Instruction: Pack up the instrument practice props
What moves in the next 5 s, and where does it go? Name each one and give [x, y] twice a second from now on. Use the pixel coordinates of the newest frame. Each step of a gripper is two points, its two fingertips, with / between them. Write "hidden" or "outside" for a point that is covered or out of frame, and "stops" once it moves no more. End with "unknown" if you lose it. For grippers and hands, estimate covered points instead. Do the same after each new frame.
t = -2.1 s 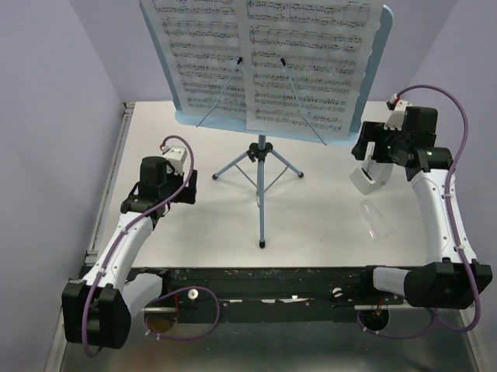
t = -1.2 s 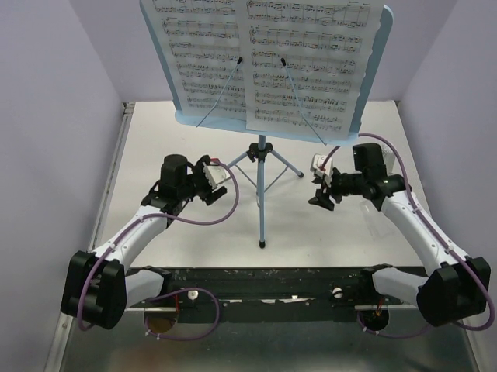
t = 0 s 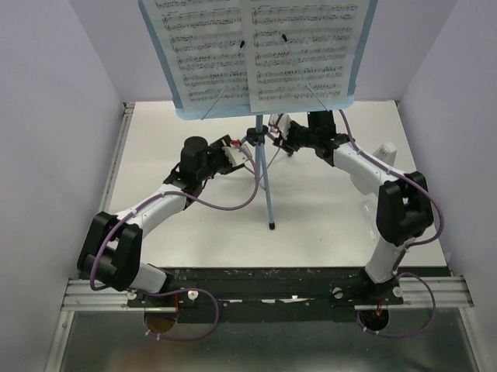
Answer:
light blue music stand with sheet music: [259, 82] [257, 74] [257, 70] stops
white pyramid metronome: [372, 172] [372, 172] [372, 172] [372, 172] [371, 171] [370, 170] [356, 179] [324, 214] [318, 223] stops
robot's left gripper: [234, 142]/[242, 156] [234, 128]/[243, 143] [227, 133]/[242, 153] [226, 151]/[241, 170] [227, 159]/[242, 178] [227, 165]/[240, 184] [225, 170]/[237, 189] [226, 174]/[237, 194] [225, 177]/[236, 197] stops
robot's right gripper: [274, 143]/[277, 131] [270, 130]/[275, 116] [311, 137]/[327, 114] [362, 135]/[391, 129] [381, 144]/[409, 144] [378, 152]/[395, 151] [363, 160]/[371, 156] [330, 203]/[329, 193] [326, 212]/[326, 188] [321, 211]/[336, 199] [316, 211]/[336, 204]

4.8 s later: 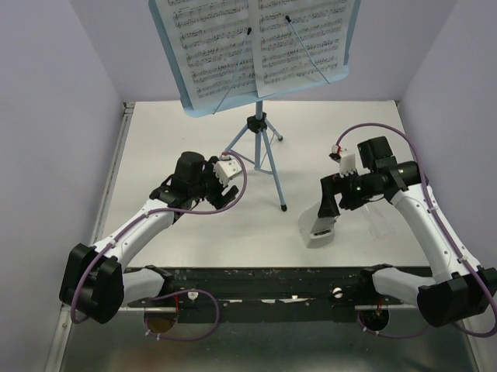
white pyramid metronome: [318, 223] [319, 222] [308, 225] [297, 227] [287, 223] [280, 219] stops
robot's left gripper: [224, 179]/[236, 198] [223, 179]/[236, 197] [222, 181]/[236, 199] [222, 181]/[236, 201] [229, 185]/[237, 211] [256, 175]/[254, 202] [270, 179]/[262, 206] [279, 190]/[275, 212] [283, 190]/[281, 207] [283, 192]/[282, 205] [284, 190]/[283, 203]
robot's right gripper: [319, 214]/[339, 206] [318, 210]/[336, 205] [325, 211]/[336, 204] [301, 219]/[304, 206] [278, 215]/[282, 190] [310, 189]/[323, 169] [311, 206]/[320, 185] [309, 215]/[311, 199] [300, 218]/[300, 207] [297, 211]/[298, 201] [296, 212]/[296, 205]

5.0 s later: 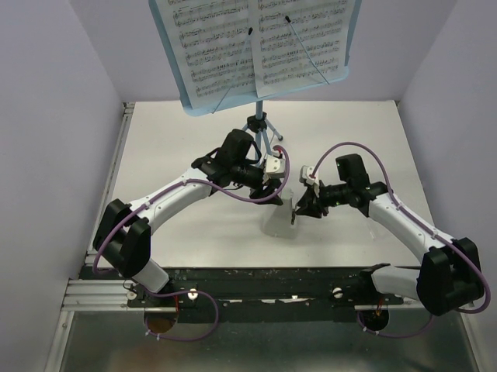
robot's left gripper: [284, 190]/[283, 203] [283, 190]/[283, 202] [283, 189]/[282, 202] [283, 189]/[282, 202] [283, 189]/[282, 201] [283, 189]/[282, 202] [282, 190]/[281, 202] [282, 189]/[281, 202] [283, 189]/[282, 202] [283, 187]/[282, 201] [282, 174]/[280, 198]
robot's right gripper: [296, 212]/[296, 205] [296, 210]/[296, 202] [296, 213]/[296, 205] [295, 211]/[295, 204] [295, 208]/[295, 204] [292, 205]/[293, 202] [290, 205]/[290, 203] [291, 209]/[291, 204] [294, 215]/[293, 203] [296, 218]/[296, 195] [316, 208]/[323, 186]

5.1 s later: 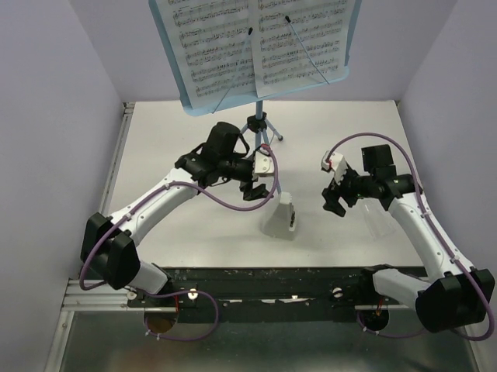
clear plastic metronome cover: [377, 220] [377, 220] [377, 220] [377, 220] [377, 220] [377, 220] [377, 220] [369, 199] [349, 171] [326, 150] [311, 144]
robot's left gripper: [275, 171]/[273, 196] [253, 183]/[255, 209] [250, 183]/[254, 208] [248, 180]/[253, 205] [248, 180]/[252, 204] [248, 180]/[252, 204] [247, 181]/[252, 205] [247, 181]/[251, 206] [254, 167]/[259, 192] [286, 153]/[292, 180] [291, 142]/[299, 169]
robot's right gripper: [324, 207]/[335, 187] [351, 210]/[369, 198] [361, 213]/[378, 204] [365, 219]/[380, 210] [367, 221]/[382, 213] [367, 221]/[383, 212] [368, 220]/[381, 213] [364, 210]/[375, 203] [346, 171]/[358, 163] [315, 149]/[324, 143] [309, 142]/[320, 136]

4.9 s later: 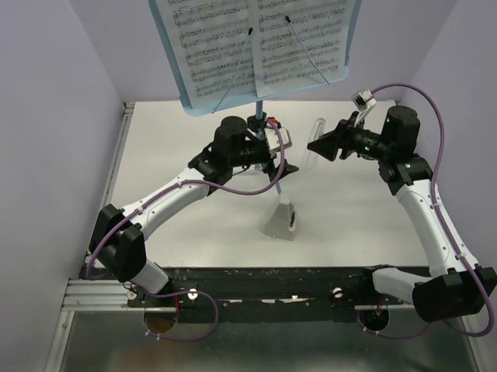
clear plastic metronome cover: [312, 145] [308, 142] [308, 146] [308, 149] [308, 153] [314, 179] [312, 201] [302, 211] [298, 211] stops
robot's left gripper: [291, 141]/[299, 168] [293, 142]/[301, 169] [292, 141]/[300, 168] [288, 139]/[298, 166] [286, 141]/[294, 168] [267, 162]/[265, 191] [273, 177]/[269, 203] [277, 176]/[274, 202] stops
robot's right gripper: [309, 144]/[319, 138] [304, 140]/[314, 135] [303, 147]/[312, 140] [303, 149]/[312, 141] [305, 152]/[314, 144] [312, 171]/[319, 156] [309, 214]/[311, 197] [301, 219]/[301, 201] [296, 218]/[298, 201] stops

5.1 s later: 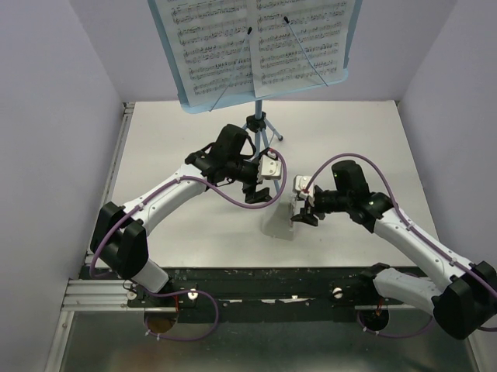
white pyramid metronome: [280, 218] [280, 218] [279, 218] [278, 218] [276, 217] [274, 217] [272, 216] stops
clear plastic metronome cover: [294, 212] [293, 212] [291, 212] [290, 212] [289, 211] [287, 211] [285, 211] [284, 210] stops
robot's left gripper: [276, 176]/[274, 201] [276, 176]/[274, 201] [279, 183]/[273, 207] [288, 188]/[284, 206] [284, 193]/[281, 205] [282, 193]/[281, 205] [281, 192]/[280, 204] [280, 191]/[279, 203] [278, 185]/[277, 205] [259, 171]/[262, 198] [241, 196]/[249, 217]
robot's right gripper: [292, 216]/[294, 199] [291, 215]/[293, 199] [290, 215]/[292, 199] [289, 216]/[290, 199] [285, 213]/[287, 198] [285, 216]/[286, 199] [282, 215]/[284, 199] [282, 214]/[282, 198] [281, 217]/[281, 195] [289, 218]/[290, 191] [305, 219]/[308, 192]

